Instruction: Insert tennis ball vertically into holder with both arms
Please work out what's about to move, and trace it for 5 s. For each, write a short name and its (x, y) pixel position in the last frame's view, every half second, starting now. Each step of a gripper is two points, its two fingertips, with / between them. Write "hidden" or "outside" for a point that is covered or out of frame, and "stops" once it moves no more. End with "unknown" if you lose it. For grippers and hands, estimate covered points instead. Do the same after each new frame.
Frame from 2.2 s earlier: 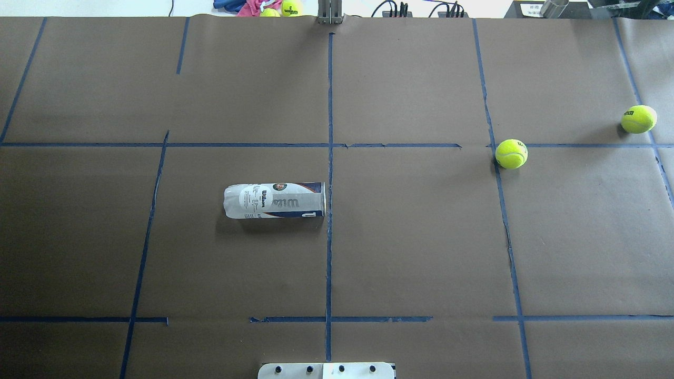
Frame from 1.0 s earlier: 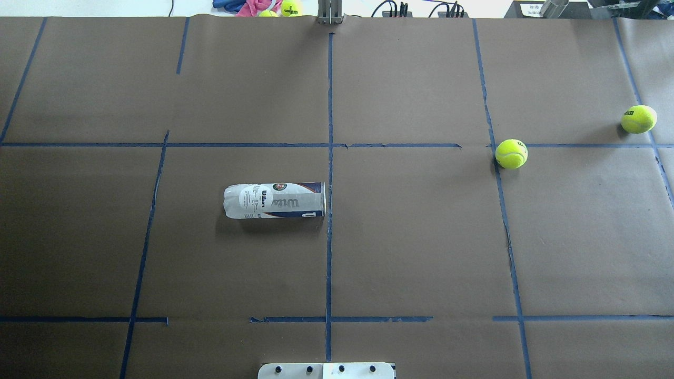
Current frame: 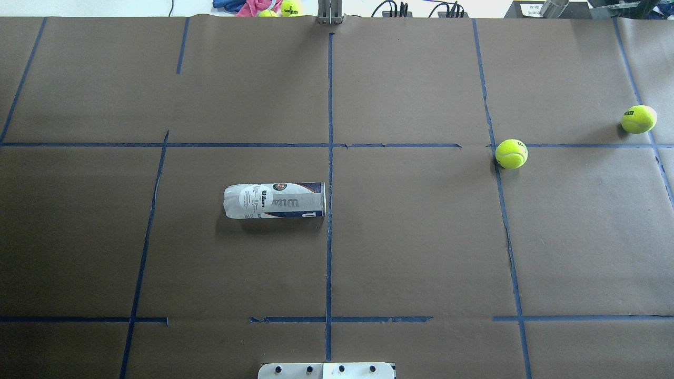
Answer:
robot's left gripper: outside outside (29, 122)/(48, 151) (144, 123)/(157, 159) (245, 154)/(255, 194) (286, 161)/(293, 202) (310, 170)/(313, 211) (320, 173)/(321, 212) (317, 182)/(318, 220) (312, 184)/(313, 223) (307, 186)/(308, 224)

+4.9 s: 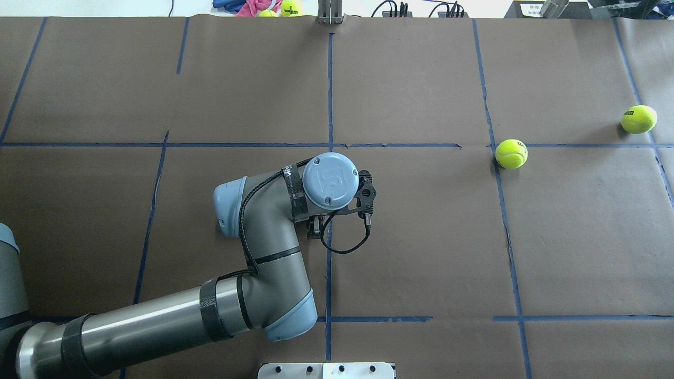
clear tennis ball can: hidden hidden hidden hidden hidden hidden (351, 162) (348, 154) (339, 164) (334, 171) (333, 174)
robot's left gripper: (308, 186)/(309, 224) (305, 187)/(306, 225) (304, 189)/(304, 224) (304, 189)/(305, 220) (311, 185)/(312, 214) (343, 160)/(350, 191) (359, 130)/(379, 162) (346, 125)/(373, 153) (335, 137)/(360, 163) (330, 146)/(355, 171) (330, 147)/(354, 173)
robot's right gripper: outside outside outside outside outside outside outside (662, 162)/outside (612, 145)/(646, 136) (556, 144)/(594, 134) (521, 147)/(558, 141)

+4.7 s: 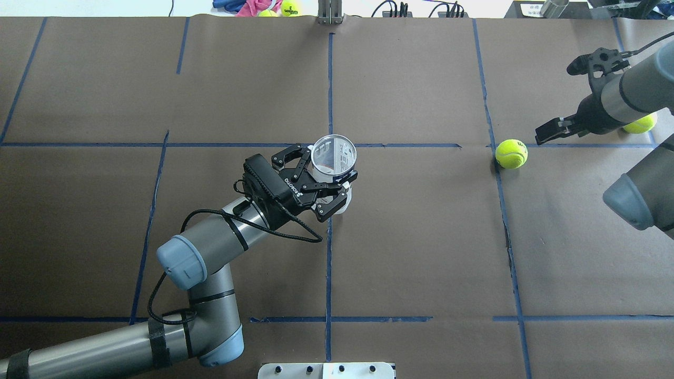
clear tennis ball can: (333, 174) (333, 174) (332, 174) (331, 175) (330, 175) (329, 176) (329, 176) (328, 181) (328, 188) stops
yellow tennis ball: (511, 154) (511, 154) (511, 154) (511, 154) (511, 154) (511, 154) (504, 149) (475, 138) (431, 129) (381, 140) (349, 158)
robot's left gripper: (330, 147)/(354, 172) (329, 147)/(354, 173) (329, 147)/(354, 173) (328, 147)/(353, 174) (327, 148)/(351, 174) (326, 148)/(351, 174) (326, 148)/(351, 175) (326, 155)/(351, 181) (324, 163)/(350, 188) stops
robot's right gripper: (538, 142)/(576, 134) (510, 148)/(546, 142) (496, 154)/(531, 147) (494, 161)/(529, 153) (490, 160)/(525, 151) (492, 156)/(523, 148) (490, 152)/(515, 146) (458, 136)/(485, 133) (410, 121)/(439, 127) (361, 129)/(392, 139) (328, 148)/(360, 158)

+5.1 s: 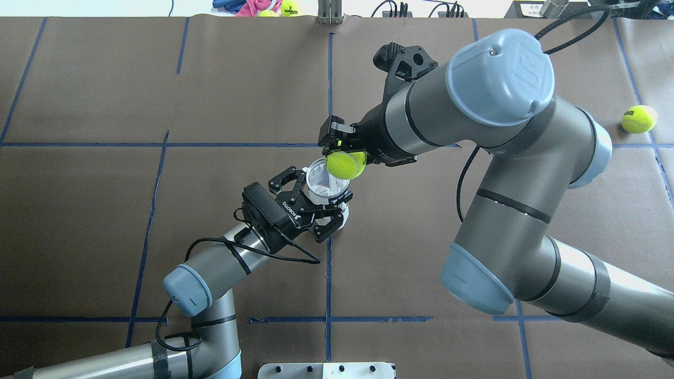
yellow tennis ball: (345, 160) (334, 173) (332, 183) (330, 194) stops
robot's right gripper: (326, 150)/(359, 159) (316, 163)/(349, 171) (314, 165)/(351, 173) (311, 162)/(359, 173) (370, 138)/(415, 148) (494, 118)/(538, 120) (593, 93)/(638, 91) (623, 100)/(665, 97) (631, 115)/(673, 112) (622, 121)/(664, 117) (621, 124)/(659, 120)

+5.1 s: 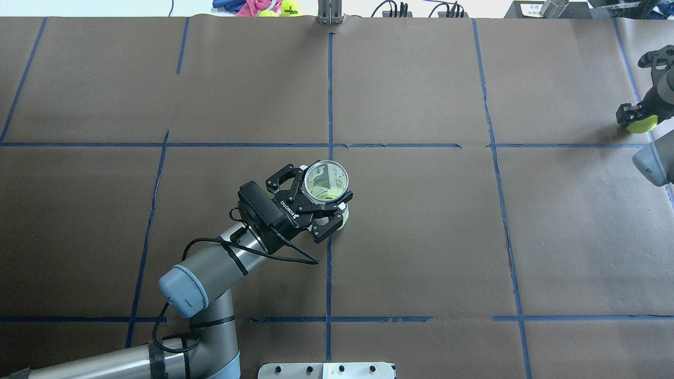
yellow tennis ball: (640, 119) (625, 103) (566, 106) (482, 127) (398, 149) (336, 169) (329, 184) (332, 195) stops
robot's left gripper: (321, 165)/(350, 192) (322, 166)/(351, 194) (323, 166)/(351, 195) (323, 167)/(352, 196) (323, 167)/(352, 196) (323, 168)/(352, 196) (323, 167)/(352, 196) (323, 167)/(352, 196) (326, 156)/(357, 187) (325, 147)/(357, 178) (300, 110)/(336, 141)
robot's right gripper: (622, 124)/(656, 120) (606, 108)/(635, 105) (543, 109)/(572, 109) (410, 140)/(441, 147) (339, 162)/(374, 172) (312, 162)/(346, 172) (301, 163)/(344, 175) (298, 160)/(348, 173) (306, 153)/(355, 166) (341, 101)/(391, 122) (434, 51)/(478, 81)

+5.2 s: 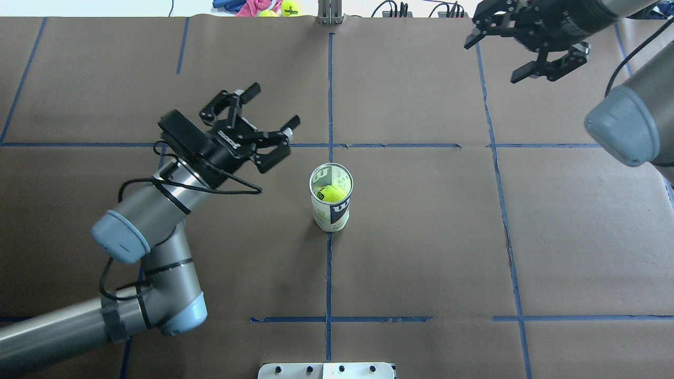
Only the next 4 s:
robot's left gripper: (260, 84)/(297, 113) (165, 5)/(209, 26) outside/(166, 5) outside/(95, 12) outside/(5, 35) outside outside outside outside
robot's right gripper: (470, 46)/(512, 76) (537, 39)/(578, 64) (567, 43)/(609, 62) (607, 54)/(650, 64) (664, 72)/outside outside outside outside outside

